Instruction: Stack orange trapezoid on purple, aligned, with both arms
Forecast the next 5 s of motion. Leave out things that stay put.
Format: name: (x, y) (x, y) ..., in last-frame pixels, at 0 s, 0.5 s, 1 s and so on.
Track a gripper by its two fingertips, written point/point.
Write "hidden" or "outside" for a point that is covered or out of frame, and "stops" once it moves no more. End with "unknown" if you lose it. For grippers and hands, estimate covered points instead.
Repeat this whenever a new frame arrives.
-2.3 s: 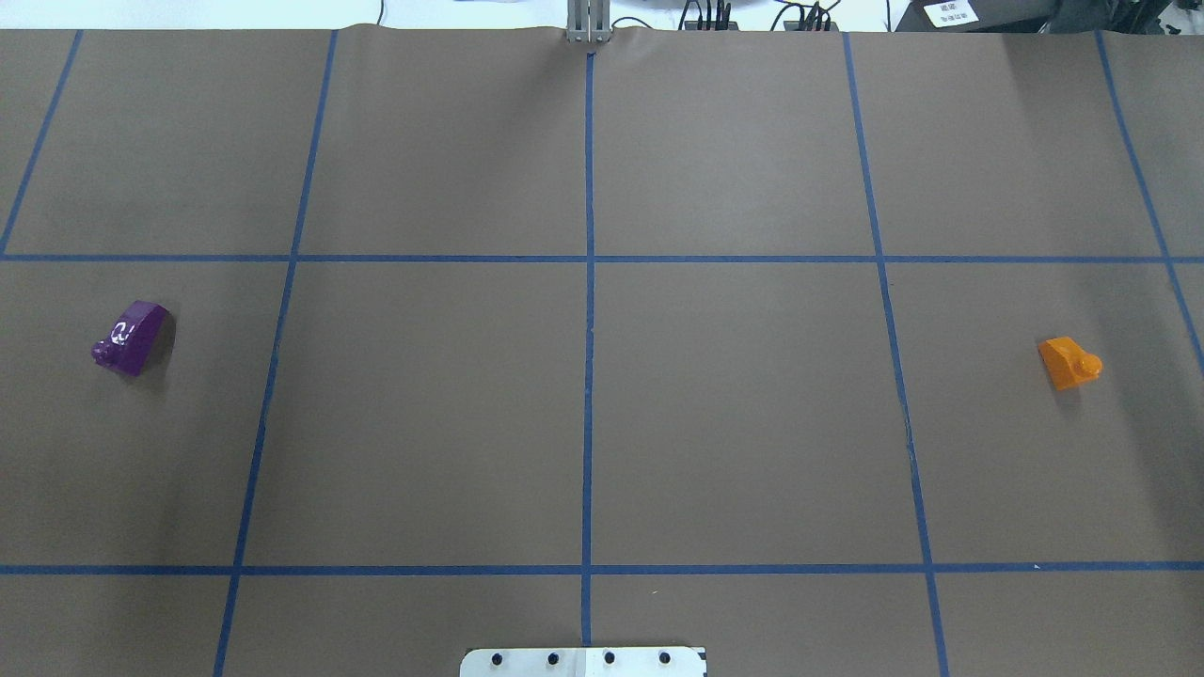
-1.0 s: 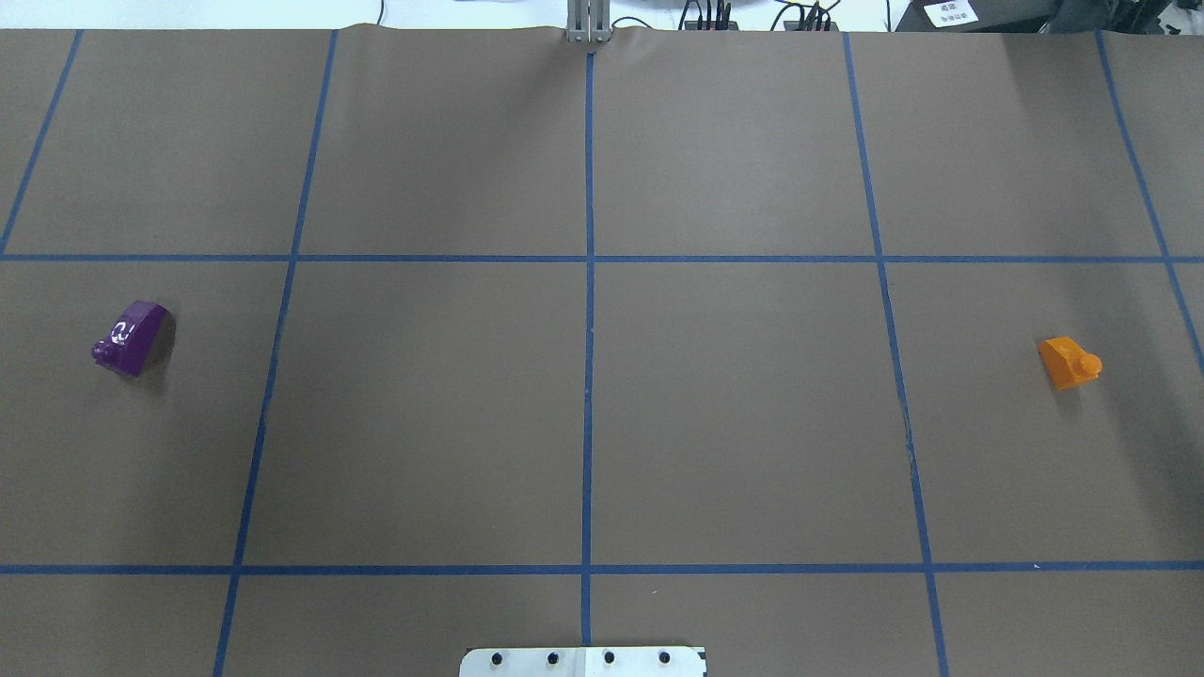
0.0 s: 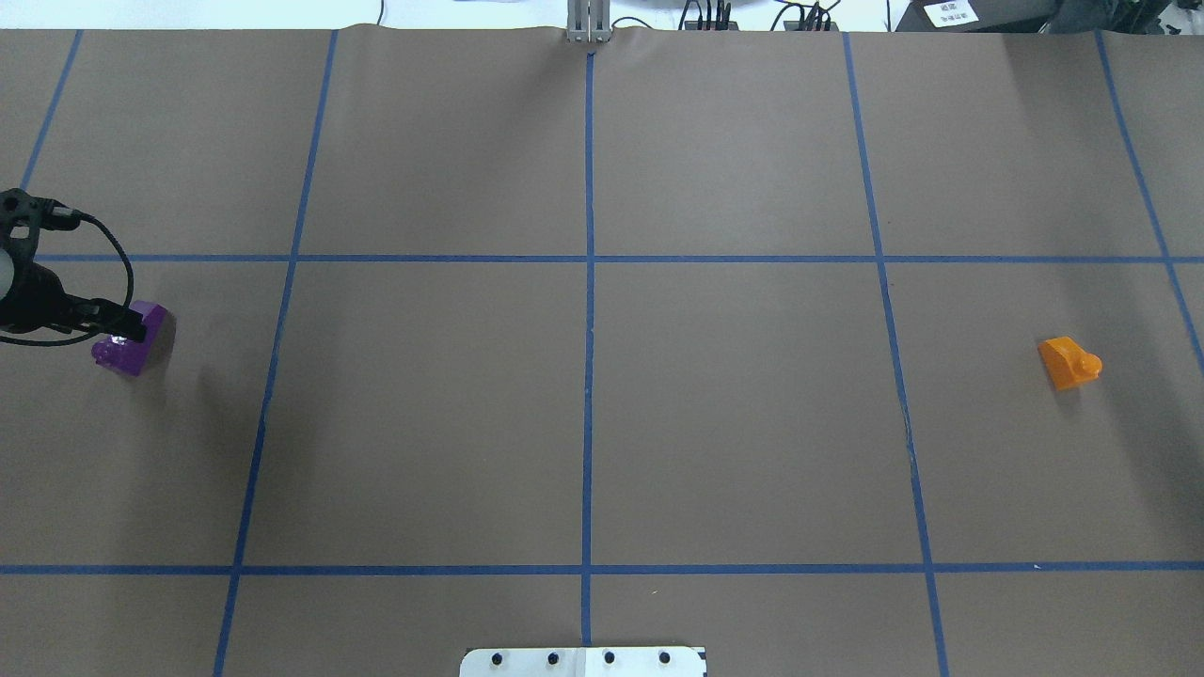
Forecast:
purple trapezoid block: (132, 337) (137, 335) (141, 334) (189, 327) (343, 308) (498, 289) (572, 286) (585, 297) (594, 301) stops
robot's left gripper: (78, 327)/(145, 336) (87, 343)/(147, 353) (118, 347)/(142, 351) (171, 315)/(196, 320) (357, 287)/(381, 296) (531, 276)/(554, 285) (558, 288)/(582, 297) (571, 300)/(594, 309) (579, 304)/(602, 314) (567, 292)/(621, 313) (555, 239)/(622, 258)

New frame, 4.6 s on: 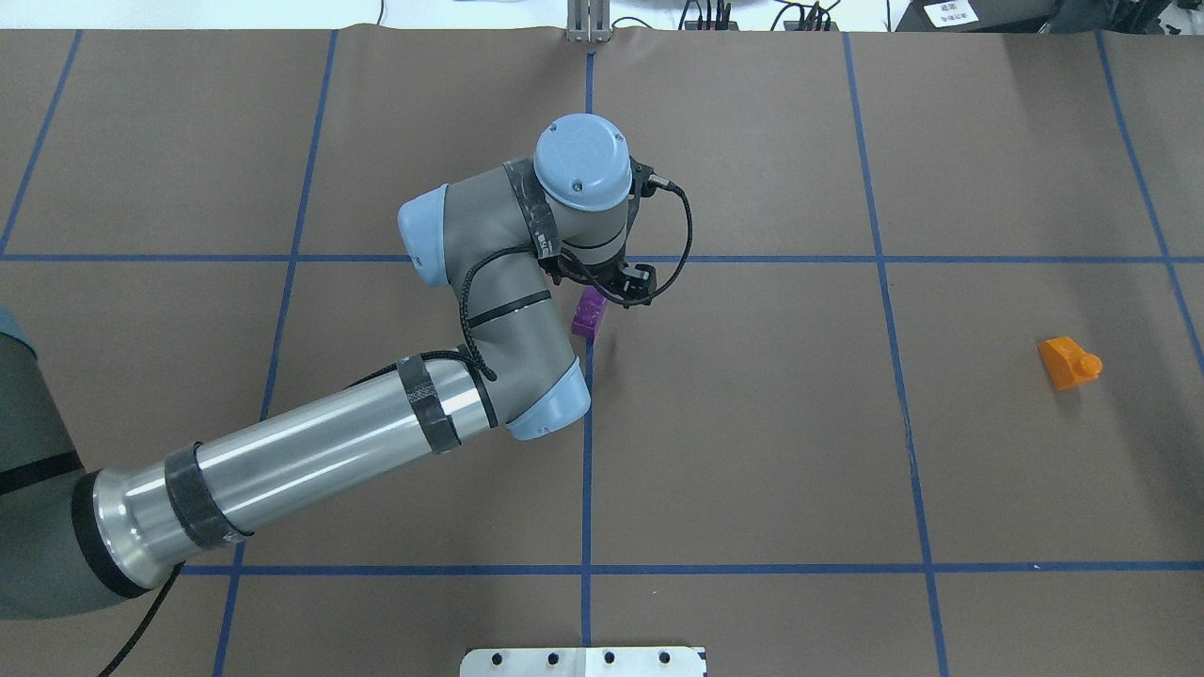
orange trapezoid block: (1069, 363) (1069, 363) (1069, 363) (1069, 363) (1069, 363) (1069, 363) (1070, 363) (1059, 353) (979, 305) (846, 258) (693, 268)
robot's left gripper: (565, 284)/(625, 306) (549, 229)/(617, 248) (514, 208)/(589, 226) (463, 216)/(539, 232) (449, 223)/(524, 240) (448, 225)/(523, 243) (446, 230)/(520, 247) (443, 232)/(516, 249) (408, 220)/(482, 237) (238, 179)/(310, 203) (53, 154)/(123, 185)
robot's right gripper: outside outside (1189, 297)/outside (1104, 342)/(1171, 339) (1055, 364)/(1120, 358) (1046, 363)/(1109, 357) (1047, 368)/(1105, 363) (1056, 373)/(1079, 371) (989, 323)/(1013, 323) (776, 258)/(802, 263) (625, 277)/(651, 288)

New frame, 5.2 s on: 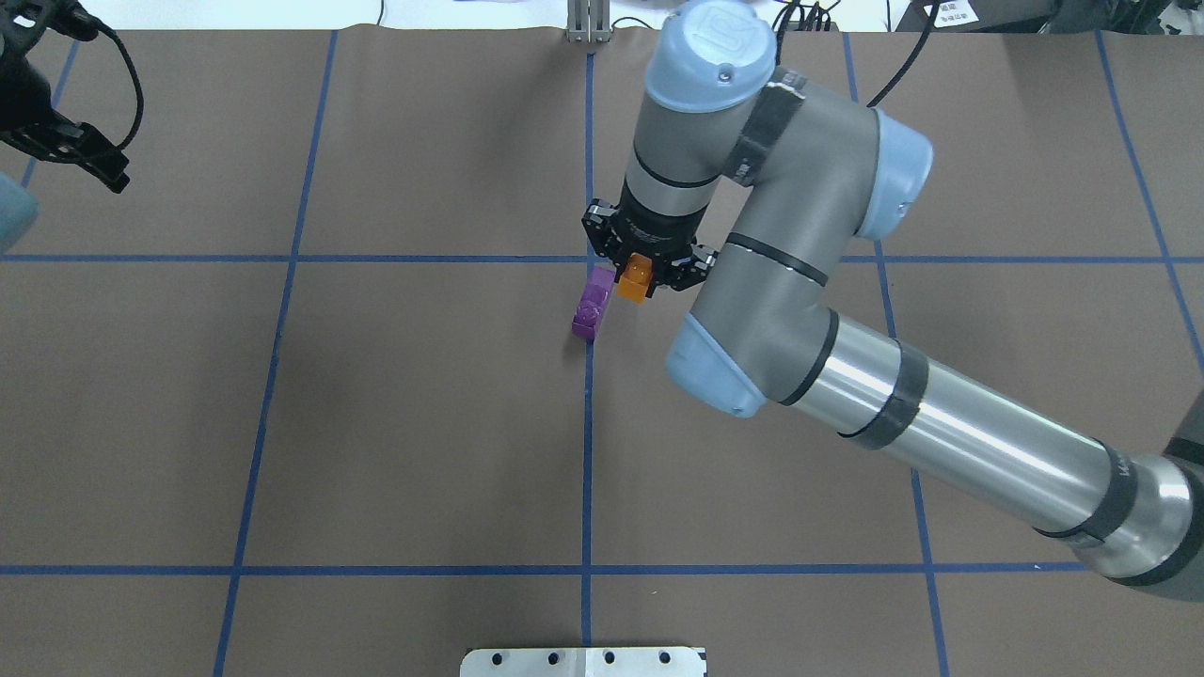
orange trapezoid block: (640, 275) (615, 284) (592, 293) stops
robot's right gripper: (599, 283)/(624, 295) (583, 298)/(607, 309) (583, 299)/(606, 310) (583, 300)/(606, 310) (577, 297)/(601, 307) (580, 298)/(603, 308) (581, 302)/(604, 311) (582, 304)/(606, 313) (577, 303)/(600, 312) (562, 295)/(605, 313) (563, 260)/(632, 288)

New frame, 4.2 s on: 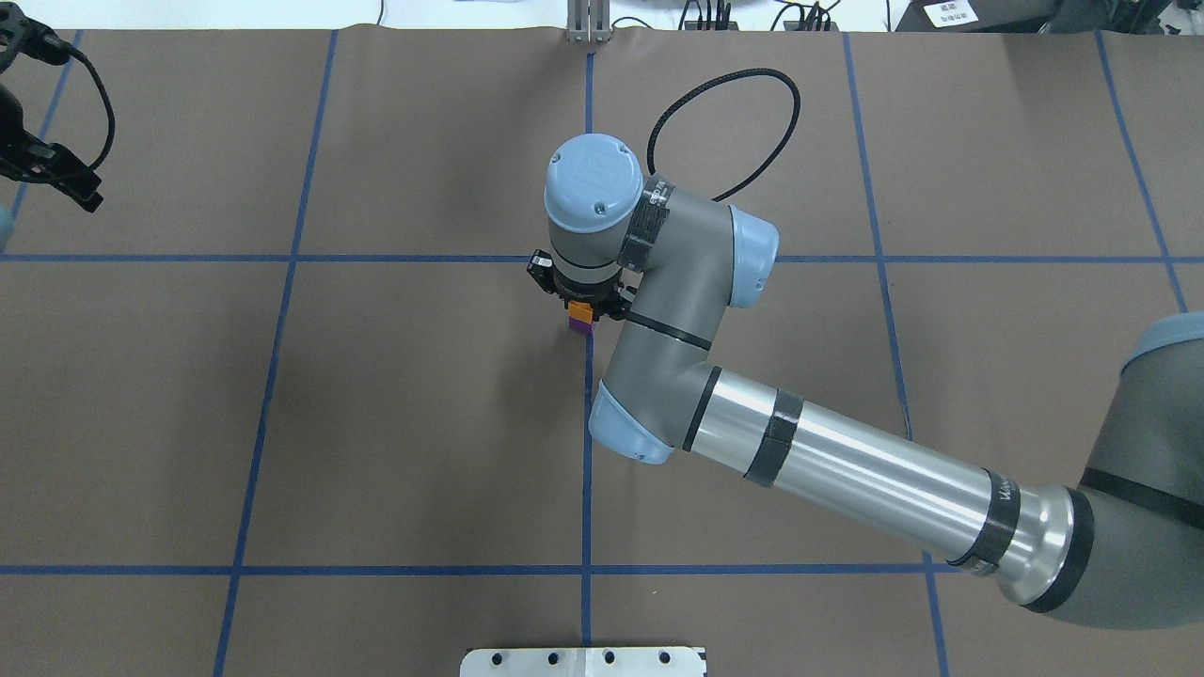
robot's left gripper: (25, 174)/(94, 204) (25, 173)/(94, 204) outside/(61, 199) outside outside outside outside outside outside outside outside
robot's right gripper: (575, 302)/(598, 312) (548, 282)/(611, 307) (627, 248)/(703, 271) (909, 194)/(991, 198) (1189, 183)/outside outside outside outside outside stops

